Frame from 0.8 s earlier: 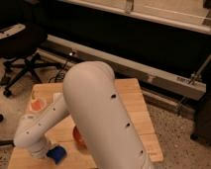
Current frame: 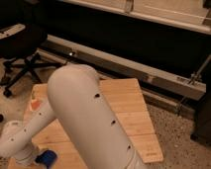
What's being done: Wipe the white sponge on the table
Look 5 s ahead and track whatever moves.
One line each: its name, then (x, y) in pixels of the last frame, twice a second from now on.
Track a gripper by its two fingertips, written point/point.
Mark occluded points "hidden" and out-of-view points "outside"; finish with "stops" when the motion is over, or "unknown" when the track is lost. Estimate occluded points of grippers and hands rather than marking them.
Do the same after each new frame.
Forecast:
blue sponge: (46, 159) (37, 162) (34, 159) (32, 155) (33, 148) (35, 141) (40, 136) (46, 134) (53, 135) (60, 138) (62, 144)
robot's right gripper: outside/(36, 163) outside/(29, 163) (20, 164)/(25, 157) (20, 160)/(24, 153) (21, 152)/(25, 145) (22, 145)/(26, 139) (30, 137)/(35, 131) (38, 132)/(43, 127) (48, 132)/(52, 127) (57, 134)/(61, 130) (58, 141)/(62, 136)

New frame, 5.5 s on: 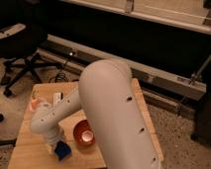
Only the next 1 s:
blue sponge: (62, 151) (61, 156) (60, 159)
robot's right gripper: (57, 147)/(61, 142) (57, 152)/(61, 147) (52, 159)/(57, 153)

